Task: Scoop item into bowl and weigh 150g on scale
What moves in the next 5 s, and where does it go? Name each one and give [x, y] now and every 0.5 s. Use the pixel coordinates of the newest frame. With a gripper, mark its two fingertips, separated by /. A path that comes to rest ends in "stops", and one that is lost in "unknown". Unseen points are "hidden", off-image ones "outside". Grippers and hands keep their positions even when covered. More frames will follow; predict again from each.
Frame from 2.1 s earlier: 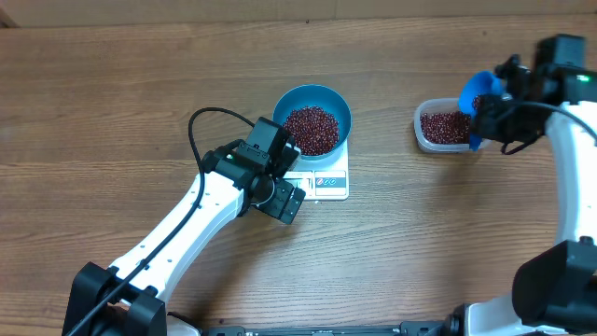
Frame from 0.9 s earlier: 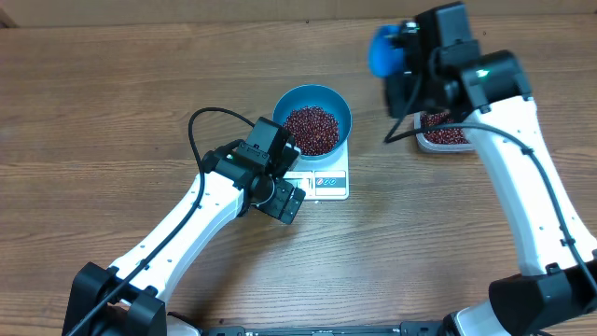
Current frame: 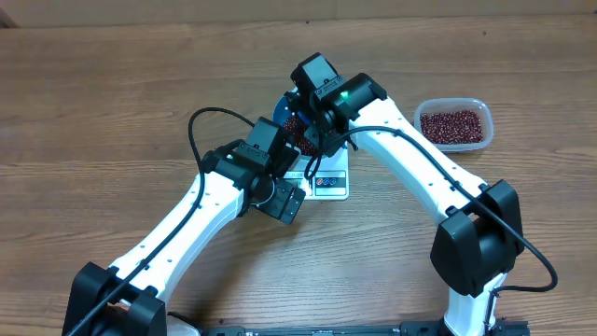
blue plastic scoop: [303, 118] [306, 121] [309, 122] [318, 113] [314, 103] [335, 96] [335, 101] stops
robot's right gripper: [331, 133]/[331, 133] [334, 140]/[334, 140] [326, 147]/[326, 147] [334, 133]/[334, 133] [331, 123]/[331, 123] [353, 116]/[354, 116] [350, 124]/[350, 123] stops

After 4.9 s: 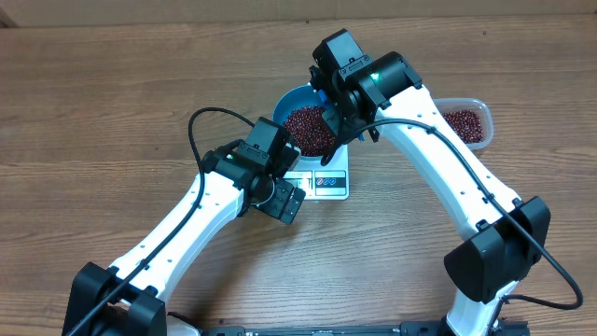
blue plastic scoop: [337, 101] [335, 102] [335, 100] [336, 99] [382, 77] [443, 91] [462, 118] [459, 129] [449, 133] stops
robot's right gripper: [351, 122]/[351, 122] [347, 122]/[347, 122] [347, 122]/[347, 122] [347, 122]/[347, 122] [380, 92]/[380, 92] [474, 106]/[474, 106] [460, 138]/[463, 138] [452, 123]/[481, 128] [455, 106]/[499, 110] stops

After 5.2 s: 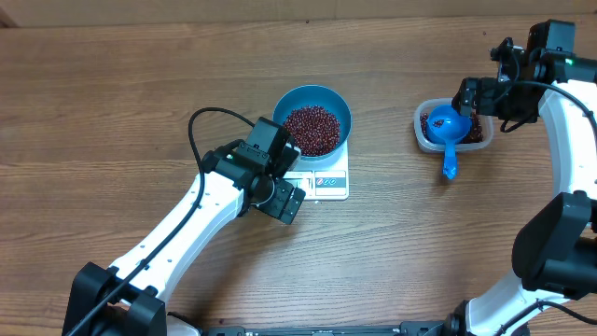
robot's left gripper: [254, 187]/[294, 207] [255, 152]/[298, 173] [206, 112]/[258, 125] [122, 78]/[194, 86] [134, 132]/[199, 139] [120, 180]/[189, 186] [124, 182]/[189, 184] [142, 185]/[196, 184] [155, 199]/[204, 195] stops

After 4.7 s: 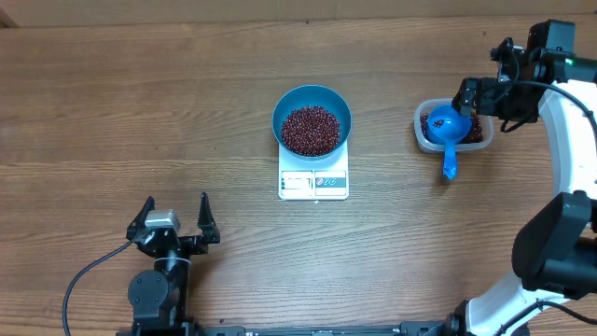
robot's right gripper: [455, 106]/[499, 110] [455, 106]/[499, 110] [480, 45]/[532, 44] [466, 101]/[519, 99] [430, 170]/[475, 166] [423, 193]/[468, 186] [416, 202]/[461, 193] [419, 195]/[469, 185] [423, 192]/[475, 182] stops

